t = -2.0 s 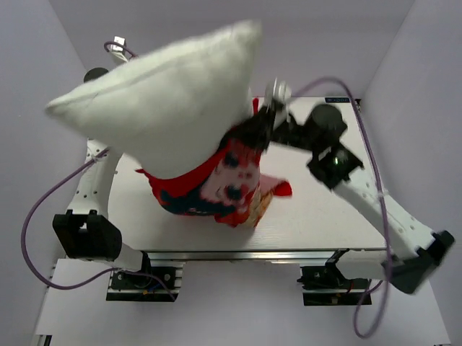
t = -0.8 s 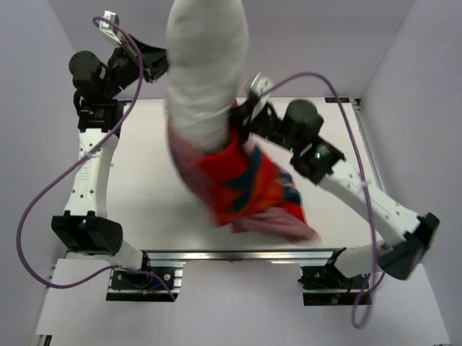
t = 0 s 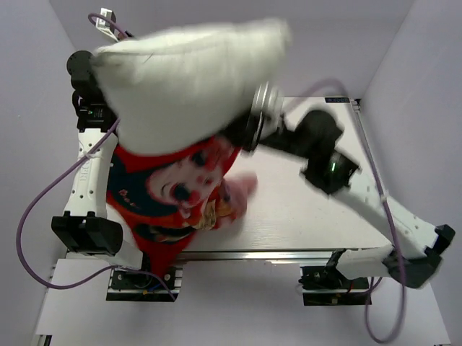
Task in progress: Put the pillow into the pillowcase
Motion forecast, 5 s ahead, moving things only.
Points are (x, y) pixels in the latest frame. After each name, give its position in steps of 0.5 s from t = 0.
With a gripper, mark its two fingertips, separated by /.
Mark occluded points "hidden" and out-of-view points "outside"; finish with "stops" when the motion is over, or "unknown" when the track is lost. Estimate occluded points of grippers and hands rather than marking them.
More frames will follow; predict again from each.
white pillow: (180, 110) (182, 102) (194, 84) (195, 84) (191, 100) (191, 108) (191, 106) (186, 106) (183, 107) (186, 98) (195, 83)
red cartoon pillowcase: (175, 193) (169, 180) (186, 154) (186, 149) (180, 179) (189, 194) (195, 189) (179, 189) (173, 189) (172, 178) (178, 159)
robot's left gripper: (178, 48)/(178, 48) (180, 55)/(180, 55) (179, 51)/(179, 51) (177, 50)/(177, 50) (178, 67)/(178, 67) (175, 68)/(175, 68) (176, 68)/(176, 68) (172, 62)/(172, 62) (173, 64)/(173, 64) (170, 62)/(170, 62) (166, 50)/(166, 50)
robot's right gripper: (209, 121)/(209, 121) (203, 129)/(203, 129) (215, 112)/(215, 112) (218, 112)/(218, 112) (215, 130)/(215, 130) (218, 114)/(218, 114) (207, 107)/(207, 107) (192, 127)/(192, 127) (208, 111)/(208, 111) (242, 49)/(242, 49) (255, 29)/(255, 29)

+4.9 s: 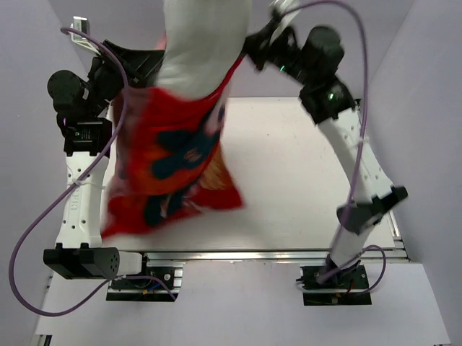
white pillow: (193, 81) (206, 92) (209, 103) (207, 98) (204, 94) (184, 101) (183, 96) (211, 86) (195, 101) (169, 119) (174, 127)
red cartoon pillowcase: (172, 159) (208, 159) (231, 164) (221, 170) (208, 173) (184, 171) (197, 159) (209, 137) (203, 150) (183, 176) (188, 183)
robot's left gripper: (167, 52)/(167, 52) (157, 53)/(157, 53) (157, 63)/(157, 63) (171, 64)/(171, 64) (175, 73)/(175, 73) (166, 54)/(166, 54) (164, 28)/(164, 28) (151, 30)/(151, 30) (152, 29)/(152, 29) (151, 38)/(151, 38) (158, 46)/(158, 46)
robot's right gripper: (237, 40)/(237, 40) (269, 39)/(269, 39) (246, 71)/(246, 71) (209, 113)/(209, 113) (222, 79)/(222, 79) (260, 20)/(260, 20) (237, 43)/(237, 43) (233, 84)/(233, 84) (269, 30)/(269, 30) (243, 28)/(243, 28) (214, 74)/(214, 74)

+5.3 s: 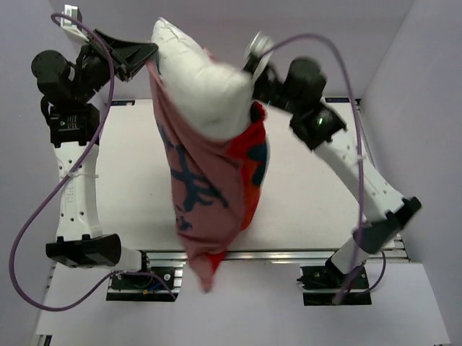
white pillow: (208, 130) (207, 105) (193, 127) (210, 118) (188, 114) (195, 111) (203, 106) (228, 89) (215, 122) (218, 123) (215, 138)
red cartoon pillowcase: (211, 173) (204, 148) (213, 167) (210, 154) (195, 147) (200, 140) (207, 130) (236, 108) (228, 130) (229, 128) (227, 138)
robot's left gripper: (156, 44)/(156, 44) (156, 36)/(156, 36) (153, 16)/(153, 16) (153, 23)/(153, 23) (144, 10)/(144, 10) outside (148, 3)/(148, 3) (150, 3)/(150, 3) (151, 80)/(151, 80) (154, 93)/(154, 93) (162, 106)/(162, 106)
robot's right gripper: (215, 83)/(215, 83) (255, 14)/(255, 14) (227, 33)/(227, 33) (189, 107)/(189, 107) (274, 10)/(274, 10) outside outside outside (226, 70)/(226, 70) (207, 29)/(207, 29) (202, 37)/(202, 37)

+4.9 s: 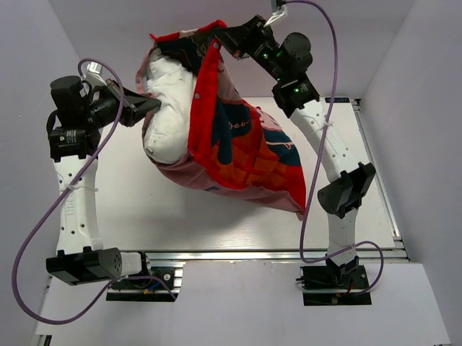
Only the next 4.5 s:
white pillow: (213, 137) (220, 141) (231, 145) (231, 150) (231, 150) (231, 150) (232, 150) (234, 150) (237, 156) (230, 175)
red cartoon pillowcase: (226, 137) (230, 141) (238, 146) (237, 150) (238, 150) (238, 150) (238, 149) (239, 150) (241, 159) (231, 178)
robot's left gripper: (160, 102)/(160, 102) (173, 109)/(173, 109) (178, 115)/(182, 108) (151, 86)/(160, 83) (164, 137)/(172, 134) (174, 138)/(182, 137) (175, 144)/(183, 143) (183, 137)/(183, 137) (158, 140)/(158, 140) (130, 156)/(151, 138)
robot's right gripper: (212, 30)/(212, 30) (162, 61)/(162, 61) (194, 33)/(194, 33) (193, 43)/(193, 43) (196, 42)/(196, 42) (196, 42)/(196, 42) (196, 41)/(196, 41) (198, 41)/(198, 41) (221, 83)/(233, 67) (245, 123)/(254, 102)

